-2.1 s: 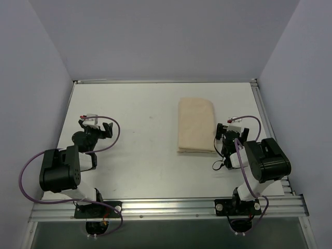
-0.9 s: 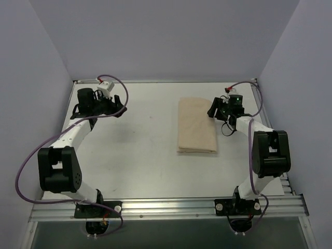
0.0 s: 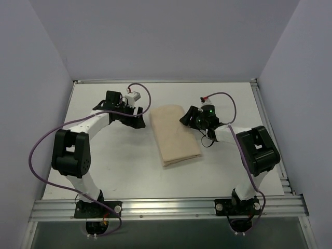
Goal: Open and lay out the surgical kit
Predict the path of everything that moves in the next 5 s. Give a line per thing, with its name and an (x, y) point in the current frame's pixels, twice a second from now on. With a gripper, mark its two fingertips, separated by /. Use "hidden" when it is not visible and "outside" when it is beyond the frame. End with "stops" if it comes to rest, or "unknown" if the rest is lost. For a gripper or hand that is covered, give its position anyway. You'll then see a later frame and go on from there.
beige cloth wrap: (175, 135) (172, 135) (158, 132) (149, 132) (148, 131) (143, 128) (143, 128) (143, 128) (144, 128) (149, 128) (158, 131)
robot's left gripper: (135, 121)/(145, 126) (148, 128)/(156, 132) (133, 109)/(142, 111) (126, 120)/(136, 122) (131, 125)/(135, 126) (127, 116)/(132, 117) (125, 119)/(129, 120) (128, 119)/(128, 119) (135, 117)/(135, 117) (165, 111)/(165, 111) (198, 127)/(201, 130)
robot's right gripper: (180, 120)/(187, 122) (185, 130)/(190, 131) (168, 130)/(169, 130) (161, 128)/(163, 129) (161, 128)/(163, 129) (157, 127)/(160, 128) (156, 127)/(159, 128) (157, 127)/(160, 128) (164, 121)/(170, 123) (193, 104)/(201, 107) (217, 113)/(225, 117)

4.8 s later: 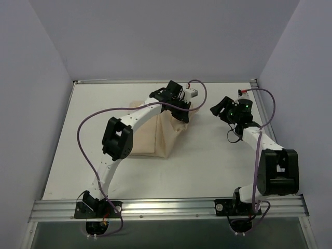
beige cloth wrap: (156, 129) (162, 134) (163, 135) (163, 135) (163, 134) (159, 133) (152, 131) (147, 132) (156, 130) stops
robot's left gripper: (189, 121)/(189, 121) (206, 128)/(212, 135) (150, 117)/(161, 127) (150, 143)/(153, 158) (149, 148)/(149, 150) (137, 132)/(137, 132) (91, 137)/(91, 137) (81, 145)/(92, 146) (90, 121)/(102, 122) (104, 113)/(113, 112) (110, 108)/(115, 107)
robot's right gripper: (211, 109)/(219, 113) (224, 115)/(231, 120) (202, 123)/(211, 126) (196, 124)/(204, 126) (197, 122)/(201, 124) (198, 121)/(199, 122) (197, 119)/(198, 119) (198, 118)/(199, 118) (208, 115)/(210, 115) (209, 111)/(213, 112) (208, 111)/(212, 112)

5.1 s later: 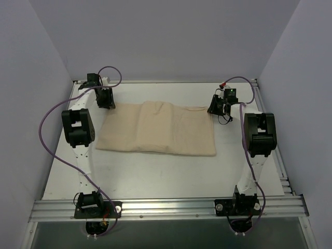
robot's right gripper: (208, 111)/(212, 112) (208, 112)/(212, 112) (207, 111)/(211, 112) (206, 109)/(211, 110) (206, 107)/(211, 107) (205, 105)/(210, 105) (204, 108)/(209, 109) (204, 109)/(210, 110) (204, 110)/(210, 111) (204, 110)/(205, 110) (204, 99)/(205, 99)

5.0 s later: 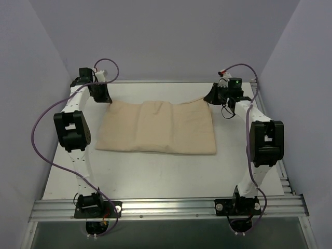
beige cloth wrap: (158, 127) (157, 128) (157, 131) (156, 140) (156, 143) (155, 148) (155, 150) stops
robot's left gripper: (112, 102)/(112, 102) (112, 102)/(112, 102) (98, 131)/(98, 131) (91, 167)/(91, 167) (85, 162)/(85, 162) (75, 154)/(83, 166) (83, 119)/(92, 122) (101, 103)/(111, 102) (107, 106)/(115, 105) (111, 106)/(116, 105) (112, 106)/(117, 106)
robot's right gripper: (205, 99)/(206, 99) (207, 109)/(209, 109) (212, 143)/(213, 144) (215, 162)/(217, 163) (219, 171)/(221, 172) (217, 165)/(228, 168) (207, 117)/(210, 118) (201, 103)/(205, 104) (203, 106)/(208, 106) (203, 106)/(205, 106) (203, 107)/(204, 107)

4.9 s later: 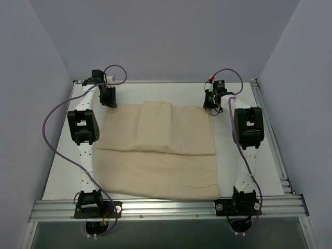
robot's left gripper: (113, 107)/(116, 106) (111, 105)/(117, 105) (114, 104)/(114, 104) (115, 103)/(115, 103) (107, 104)/(107, 104) (96, 112)/(96, 112) (108, 109)/(118, 110) (110, 102)/(120, 102) (111, 105)/(118, 105) (116, 105)/(117, 105) (115, 101)/(115, 101)
robot's right gripper: (203, 107)/(204, 107) (203, 107)/(204, 107) (203, 105)/(204, 105) (204, 103)/(205, 103) (205, 104)/(206, 104) (212, 124)/(213, 124) (199, 118)/(208, 119) (200, 107)/(209, 107) (201, 109)/(205, 109) (201, 109)/(202, 109) (201, 102)/(202, 102)

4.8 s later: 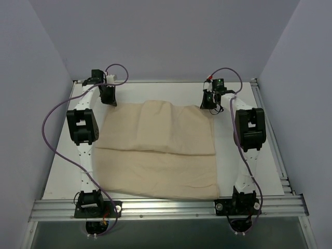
beige cloth wrap: (155, 151) (155, 150) (155, 152) (155, 153) (152, 154) (152, 153) (152, 153) (154, 151) (158, 147) (165, 140) (173, 135)
metal tray of surgical instruments: hidden hidden (154, 126) (154, 126) (154, 126) (154, 126) (154, 126) (154, 125) (156, 122) (161, 118) (166, 113)
robot's left gripper: (117, 105)/(117, 105) (108, 99)/(108, 99) (90, 126)/(90, 126) (86, 159)/(86, 159) (81, 162)/(81, 162) (69, 154)/(79, 164) (93, 108)/(109, 114) (101, 107)/(115, 107) (114, 111)/(114, 111) (112, 90)/(112, 90) (114, 106)/(124, 105)
robot's right gripper: (200, 108)/(201, 108) (202, 102)/(203, 102) (214, 129)/(216, 129) (223, 164)/(224, 165) (223, 178)/(225, 178) (222, 165)/(231, 167) (212, 119)/(222, 123) (208, 113)/(214, 115) (208, 111)/(209, 111) (209, 87)/(209, 88) (209, 91)/(210, 92)

